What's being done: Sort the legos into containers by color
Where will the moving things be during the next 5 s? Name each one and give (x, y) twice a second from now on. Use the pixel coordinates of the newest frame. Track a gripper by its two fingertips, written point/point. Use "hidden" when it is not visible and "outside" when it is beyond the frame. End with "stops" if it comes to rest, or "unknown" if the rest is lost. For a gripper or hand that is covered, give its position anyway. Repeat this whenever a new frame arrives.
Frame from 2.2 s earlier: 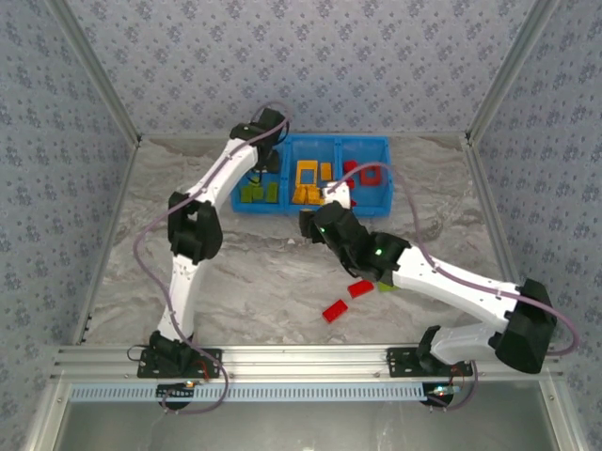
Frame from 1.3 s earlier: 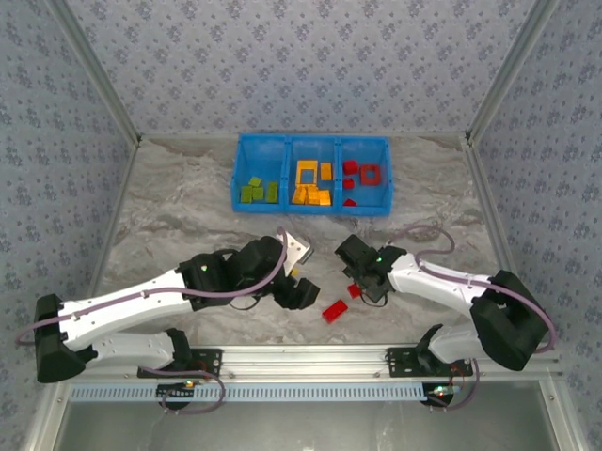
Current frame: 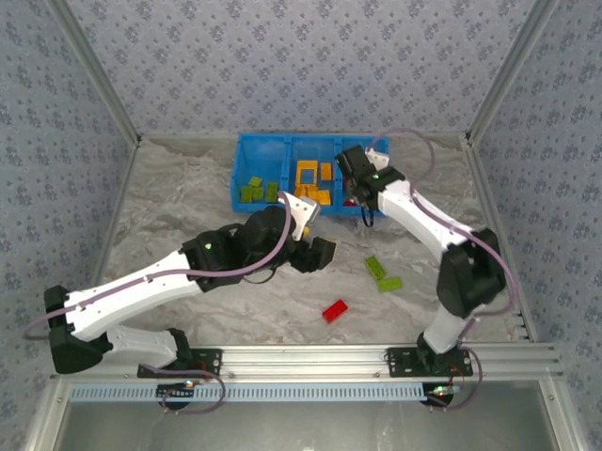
green rectangular lego brick: (374, 268) (374, 268) (374, 268) (374, 268) (375, 268) (372, 268) (350, 259) (318, 227) (285, 189) (265, 167) (265, 170)
robot's left gripper: (308, 232)/(331, 245) (316, 231)/(340, 241) (318, 233)/(342, 243) (337, 254)/(361, 251) (358, 267)/(381, 256) (363, 273)/(378, 264) (353, 265)/(358, 261) (264, 209)/(270, 206) (251, 175)/(257, 173) (259, 160)/(266, 158) (255, 165)/(271, 160)
robot's right gripper: (364, 190)/(372, 192) (367, 192)/(374, 193) (363, 179)/(380, 181) (396, 206)/(419, 209) (399, 256)/(419, 256) (396, 259)/(415, 260) (388, 261)/(406, 260) (300, 266)/(315, 251) (259, 233)/(279, 219) (267, 223)/(288, 212) (287, 229)/(310, 222)

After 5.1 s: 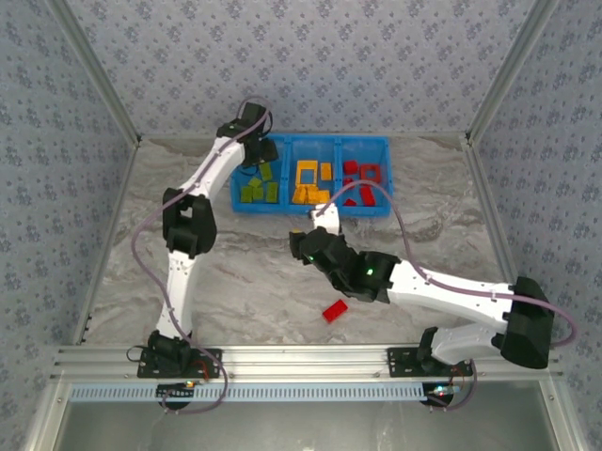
red rectangular lego brick: (335, 311) (335, 313) (333, 315) (332, 305) (348, 257) (362, 200) stops
robot's left gripper: (254, 161)/(270, 156) (280, 188)/(303, 194) (239, 267)/(261, 277) (236, 269)/(257, 278) (274, 251)/(294, 257) (314, 224)/(337, 230) (316, 225)/(338, 231) (317, 227)/(339, 233) (342, 248)/(363, 260) (378, 269)/(391, 291) (382, 273)/(393, 294)
robot's right gripper: (297, 231)/(321, 227) (337, 274)/(356, 287) (327, 298)/(342, 314) (330, 305)/(335, 311) (366, 225)/(372, 229) (365, 174)/(371, 176) (356, 187)/(362, 187) (354, 186)/(370, 188) (386, 168)/(406, 172) (409, 234)/(430, 238) (410, 238)/(429, 240)

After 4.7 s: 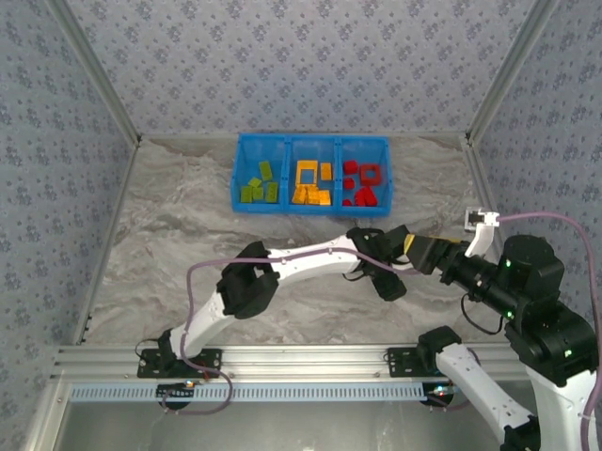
robot's left gripper: (383, 270)/(395, 292) (381, 276)/(391, 297) (385, 282)/(389, 290) (362, 271)/(368, 278) (300, 207)/(308, 210) (262, 164)/(270, 164) (270, 162)/(277, 160) (269, 165)/(281, 162) (264, 170)/(276, 166) (220, 184)/(239, 177) (166, 234)/(201, 221)
robot's right gripper: (407, 237)/(427, 240) (409, 236)/(428, 239) (408, 236)/(426, 239) (421, 242)/(441, 247) (382, 245)/(400, 247) (293, 233)/(315, 224) (288, 206)/(310, 199) (289, 205)/(310, 199) (281, 199)/(303, 191) (233, 218)/(255, 201) (301, 210)/(341, 198)

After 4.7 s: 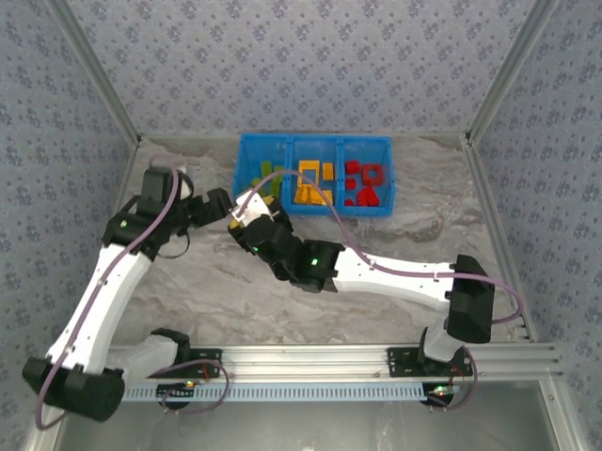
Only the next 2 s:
robot's left gripper: (192, 215)/(224, 202) (141, 240)/(179, 226) (150, 237)/(184, 228) (159, 221)/(191, 214) (165, 221)/(197, 215)
robot's right gripper: (239, 218)/(264, 202) (390, 202)/(431, 209) (422, 238)/(457, 248) (409, 216)/(442, 222) (407, 213)/(440, 218)

